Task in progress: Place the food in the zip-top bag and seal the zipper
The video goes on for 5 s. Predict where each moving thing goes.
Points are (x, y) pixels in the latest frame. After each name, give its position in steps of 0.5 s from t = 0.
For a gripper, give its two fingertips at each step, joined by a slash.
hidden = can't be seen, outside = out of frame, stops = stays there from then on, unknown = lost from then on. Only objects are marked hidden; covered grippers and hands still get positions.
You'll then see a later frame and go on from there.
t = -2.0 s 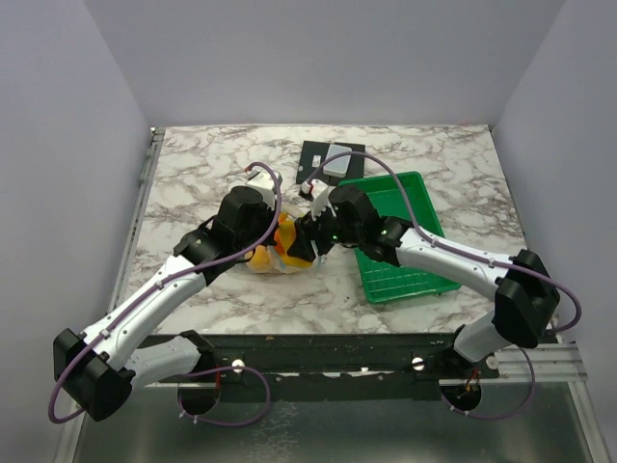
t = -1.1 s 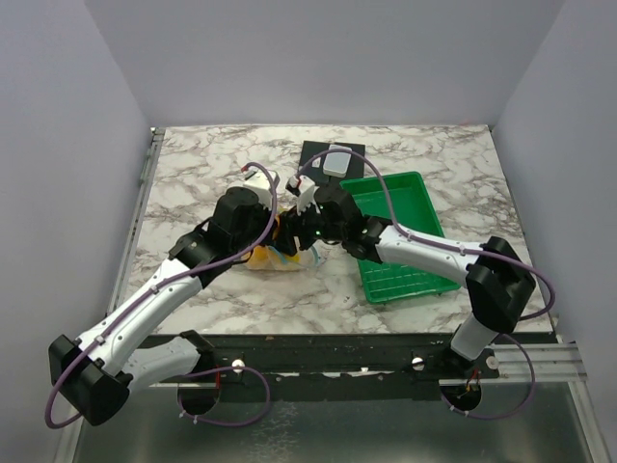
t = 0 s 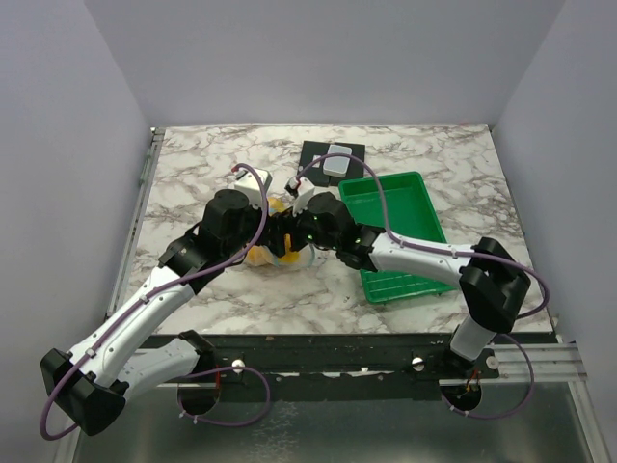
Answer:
clear zip-top bag of fruit: (275, 237) (275, 242) (273, 246) (272, 245) (275, 243) (289, 240) (298, 247) (301, 244) (302, 236) (304, 247) (303, 244)
yellow-orange mango: (285, 245) (281, 253) (278, 253) (278, 252) (283, 251) (297, 242) (310, 241) (317, 236) (317, 229) (320, 241) (318, 243)
robot's left gripper: (273, 220)/(273, 220) (274, 218)/(274, 218) (273, 218)/(273, 218) (273, 218)/(273, 218) (274, 218)/(274, 218) (271, 215)/(271, 215) (274, 226)/(274, 226) (279, 230)/(279, 230) (282, 218)/(282, 218) (282, 231)/(282, 231) (290, 215)/(290, 215)
robot's right gripper: (261, 242)/(280, 230) (274, 236)/(295, 224) (297, 251)/(316, 244) (291, 268)/(308, 264) (298, 259)/(298, 259) (316, 233)/(316, 233) (326, 237)/(326, 237) (324, 237)/(324, 237) (322, 228)/(322, 228) (325, 238)/(325, 238) (318, 242)/(318, 242)

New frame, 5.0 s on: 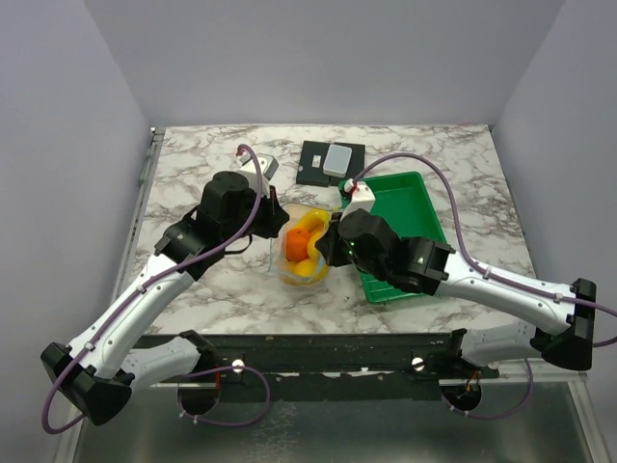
clear zip-top bag of fruit: (303, 244) (295, 250) (297, 252) (298, 255) (296, 259) (291, 264) (289, 267) (289, 267) (292, 270) (298, 278) (302, 289)
yellow-orange mango: (318, 243) (311, 251) (314, 255) (314, 258) (311, 263) (307, 268) (307, 272) (306, 273) (309, 277) (313, 284) (313, 294)
robot's left gripper: (290, 216)/(290, 216) (289, 220)/(289, 220) (290, 224)/(290, 224) (290, 226)/(290, 226) (289, 229)/(289, 229) (285, 234)/(285, 234) (284, 237)/(284, 237) (285, 237)/(285, 237) (284, 238)/(284, 238) (276, 237)/(288, 244) (281, 230)/(298, 253)
robot's right gripper: (318, 242)/(318, 242) (317, 252)/(317, 252) (314, 251)/(324, 251) (334, 242)/(348, 237) (333, 257)/(344, 241) (328, 271)/(333, 246) (322, 262)/(324, 238) (316, 259)/(316, 251) (320, 252)/(320, 252) (327, 264)/(327, 264) (330, 270)/(330, 270)

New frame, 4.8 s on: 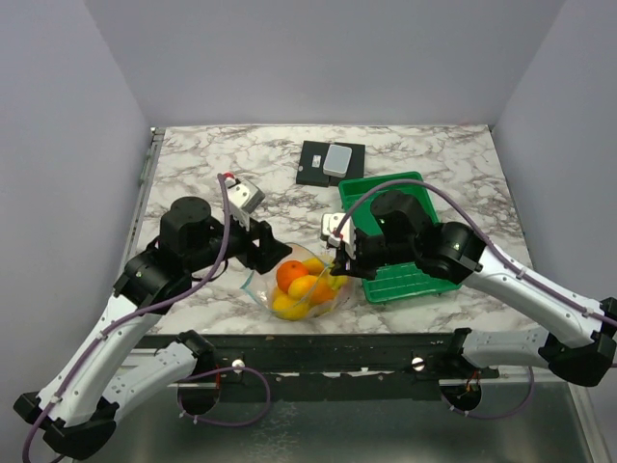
clear zip-top bag of fruit: (300, 284) (307, 301) (302, 303) (299, 303) (297, 302) (300, 295) (293, 293) (292, 299) (293, 305) stops
yellow-orange mango: (312, 289) (316, 303) (310, 304) (308, 305) (310, 300) (310, 289) (298, 288) (297, 295) (298, 301) stops
robot's left gripper: (274, 231)/(293, 248) (299, 238)/(308, 267) (308, 252)/(312, 283) (311, 264)/(313, 292) (310, 269)/(311, 291) (309, 261)/(313, 284) (308, 264)/(309, 268) (310, 273)/(310, 273) (311, 280)/(311, 280) stops
robot's right gripper: (330, 270)/(330, 270) (327, 278)/(327, 278) (320, 280)/(320, 280) (317, 279)/(317, 279) (318, 274)/(318, 274) (315, 265)/(315, 265) (314, 263)/(314, 263) (317, 268)/(321, 258) (325, 286)/(328, 267) (313, 290)/(314, 273) (312, 289)/(313, 279)

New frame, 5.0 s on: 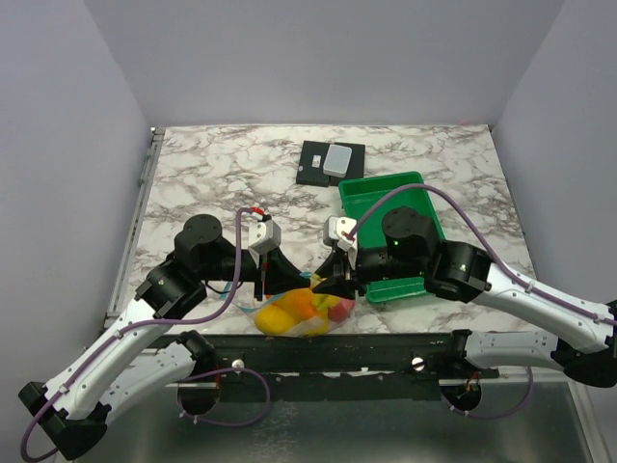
clear zip-top bag of fruit: (294, 306) (297, 309) (309, 310) (307, 316) (307, 316) (307, 316) (307, 316) (309, 312) (319, 304) (334, 292) (337, 276)
yellow-orange mango: (299, 303) (300, 305) (308, 305) (300, 309) (299, 309) (299, 309) (299, 309) (302, 306) (314, 298) (332, 288) (339, 270)
robot's left gripper: (311, 283)/(311, 283) (311, 285)/(311, 285) (311, 278)/(311, 292) (312, 268)/(312, 290) (314, 273)/(314, 281) (313, 277)/(313, 283) (313, 279)/(313, 283) (313, 282)/(313, 282) (311, 281)/(311, 281) (309, 278)/(309, 278) (306, 274)/(306, 274)
robot's right gripper: (312, 289)/(313, 278) (312, 283)/(312, 283) (312, 285)/(312, 285) (308, 289)/(308, 289) (308, 290)/(308, 290) (309, 288)/(309, 288) (309, 288)/(309, 288) (310, 286)/(310, 286) (326, 279)/(326, 279) (348, 255)/(348, 255) (361, 234)/(361, 234)

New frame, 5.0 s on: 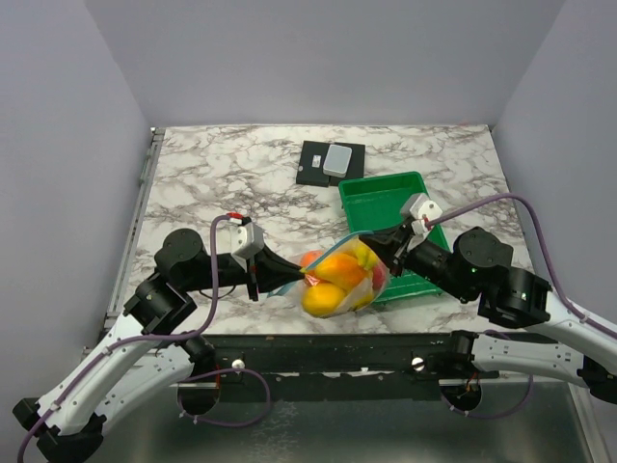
clear zip-top bag of fruit: (337, 276) (346, 256) (358, 240) (360, 235) (393, 222) (347, 248) (329, 271) (321, 281) (309, 289) (308, 285) (301, 276)
yellow-orange mango: (339, 270) (351, 248) (367, 231) (369, 227) (387, 212) (343, 237) (322, 264) (316, 276) (308, 283) (308, 278) (301, 270)
robot's left gripper: (305, 274)/(305, 274) (301, 270)/(301, 270) (298, 266)/(298, 266) (298, 263)/(299, 266) (291, 249)/(303, 269) (290, 234)/(305, 260) (295, 226)/(311, 259) (302, 233)/(315, 268) (308, 243)/(317, 273) (316, 260)/(316, 260) (311, 255)/(311, 255)
robot's right gripper: (363, 230)/(363, 230) (379, 208)/(379, 208) (401, 189)/(401, 189) (403, 188)/(403, 188) (398, 191)/(398, 191) (366, 210)/(366, 210) (340, 230)/(340, 230) (324, 250)/(324, 250) (316, 250)/(316, 250) (314, 252)/(314, 252) (320, 246)/(324, 237)

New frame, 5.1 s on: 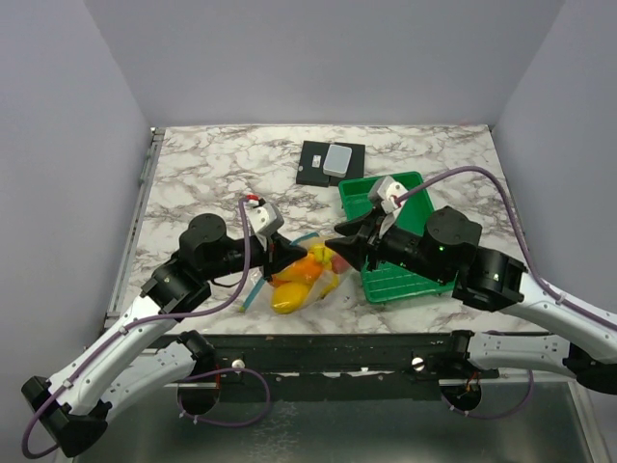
clear zip-top bag of fruit: (299, 274) (280, 233) (262, 215) (269, 222) (288, 232) (289, 239) (290, 246) stops
yellow-orange mango: (300, 268) (281, 226) (264, 209) (264, 205) (287, 249) (297, 253) (307, 258) stops
robot's left gripper: (308, 251)/(308, 251) (280, 207)/(280, 207) (259, 184)/(259, 184) (278, 198)/(278, 198) (304, 227)/(310, 230) (316, 244)/(342, 261) (316, 231)/(347, 250) (290, 213)/(323, 225) (256, 200)/(291, 204) (230, 206)/(266, 205) (226, 208)/(263, 208)
robot's right gripper: (325, 241)/(333, 228) (335, 239)/(347, 225) (340, 243)/(352, 229) (353, 247)/(367, 232) (360, 248)/(377, 230) (362, 250)/(384, 234) (368, 244)/(396, 231) (356, 230)/(390, 219) (381, 201)/(415, 198) (402, 203)/(433, 203) (412, 217)/(442, 210)

